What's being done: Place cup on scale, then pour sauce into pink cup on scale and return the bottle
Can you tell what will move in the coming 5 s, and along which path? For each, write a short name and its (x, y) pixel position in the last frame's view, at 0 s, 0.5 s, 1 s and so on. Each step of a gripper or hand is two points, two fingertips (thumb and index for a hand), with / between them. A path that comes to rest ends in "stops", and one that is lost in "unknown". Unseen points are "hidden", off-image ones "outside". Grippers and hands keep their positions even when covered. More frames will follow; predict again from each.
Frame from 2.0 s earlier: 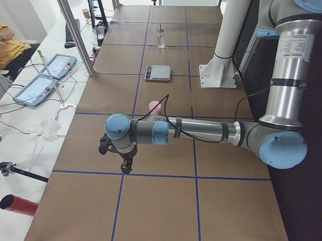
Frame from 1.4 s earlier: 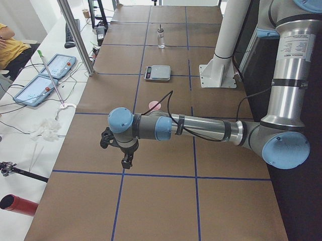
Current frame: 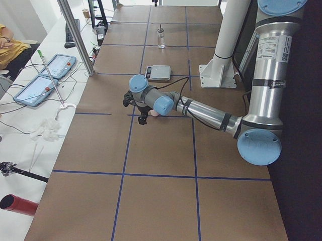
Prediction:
pink cup: (155, 108) (155, 108) (155, 108) (155, 108) (155, 108) (154, 94) (154, 81) (156, 73) (158, 66) stops
human hand on the left: (6, 40)/(5, 46) (7, 39)/(10, 43) (8, 40)/(11, 43) (8, 41)/(11, 46) (8, 42)/(11, 48) (6, 40)/(8, 45) (5, 38)/(6, 43) outside outside outside outside
robot's left gripper: (147, 120)/(152, 107) (149, 115)/(154, 104) (151, 115)/(155, 104) (151, 117)/(155, 106) (152, 116)/(155, 109) (154, 107)/(154, 107) (155, 81)/(155, 81) (156, 69)/(156, 69) (159, 68)/(159, 67) (159, 68)/(159, 68) (159, 68)/(159, 63)

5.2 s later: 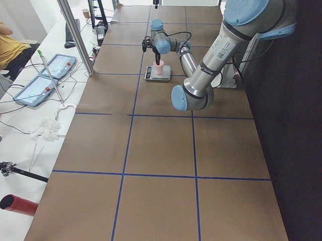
robot's left gripper: (159, 65)/(159, 60) (157, 65)/(157, 60) (155, 66)/(155, 61) (154, 66)/(154, 61) (149, 68)/(149, 63) (141, 75)/(142, 69) (138, 77)/(140, 72) stops
robot's right gripper: (157, 9)/(155, 5) (160, 13)/(158, 9) (165, 21)/(164, 17) (168, 31)/(168, 26) (167, 36)/(168, 30) (166, 38)/(167, 32) (165, 40)/(166, 34) stops

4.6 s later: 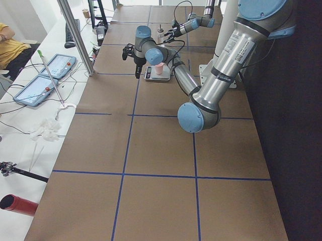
clear glass sauce bottle: (160, 38) (160, 38) (160, 38) (160, 38) (159, 37) (158, 37) (157, 37) (157, 39) (156, 43) (156, 45) (156, 46)
human hand on the right: outside outside outside outside outside outside outside (19, 46)/(23, 48) (30, 47)/(33, 49) (33, 47)/(37, 49) (34, 47)/(38, 49)
robot's left gripper: (138, 78)/(140, 73) (138, 79)/(140, 73) (138, 79)/(140, 73) (138, 79)/(140, 73) (138, 79)/(140, 73) (138, 78)/(140, 73) (136, 80)/(137, 75) (126, 92)/(129, 87) (122, 100)/(126, 94) stops
robot's right gripper: (164, 42)/(165, 35) (163, 41)/(163, 35) (161, 43)/(161, 37) (160, 45)/(160, 39) (159, 43)/(159, 39) (156, 41)/(156, 36) (155, 42)/(155, 37) (156, 48)/(156, 42) (155, 51)/(155, 45) (156, 51)/(155, 43) (156, 49)/(154, 41)

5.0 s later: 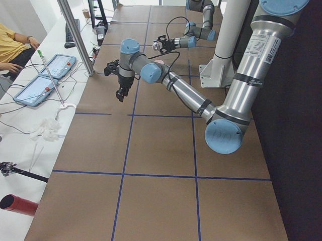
clear glass sauce bottle: (156, 46) (156, 46) (156, 45) (156, 44) (155, 43) (155, 43) (154, 42) (155, 39) (155, 36) (156, 34) (157, 33)
human hand on the left: (18, 65)/(22, 68) (18, 65)/(22, 68) (18, 65)/(23, 67) (25, 60)/(29, 61) (31, 54)/(36, 55) outside outside outside outside (35, 50)/(39, 53) outside
robot's right gripper: (156, 49)/(154, 41) (156, 48)/(154, 41) (156, 47)/(154, 40) (155, 46)/(153, 39) (154, 45)/(152, 39) (154, 44)/(152, 38) (153, 44)/(151, 37) (154, 45)/(152, 37) (155, 43)/(154, 34) (155, 40)/(154, 33) (155, 37)/(155, 32)

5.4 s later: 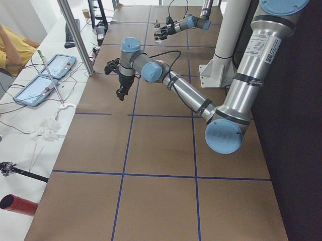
clear glass sauce bottle: (157, 33) (157, 35) (158, 37) (158, 38) stops
robot's right gripper: (156, 38)/(157, 34) (157, 40)/(157, 36) (157, 42)/(158, 38) (158, 43)/(158, 39) (158, 44)/(158, 39) (158, 44)/(158, 40) (158, 44)/(159, 38) (161, 43)/(162, 37) (166, 42)/(166, 36) (168, 38)/(167, 32) (164, 35)/(164, 29)

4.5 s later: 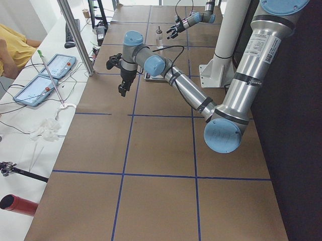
robot's left gripper: (123, 96)/(127, 91) (123, 99)/(128, 93) (122, 104)/(127, 99) (115, 122)/(120, 115) (109, 140)/(114, 133) (112, 152)/(117, 144) (118, 161)/(123, 149) (119, 171)/(125, 153) (132, 171)/(138, 152) (136, 168)/(142, 150) (136, 169)/(141, 151)
robot's right gripper: (168, 38)/(167, 32) (164, 35)/(164, 30) (159, 29)/(159, 24) (158, 18)/(158, 14) (161, 10)/(160, 6) (163, 7)/(162, 4) (163, 6)/(162, 3) (160, 2)/outside (157, 2)/outside stops

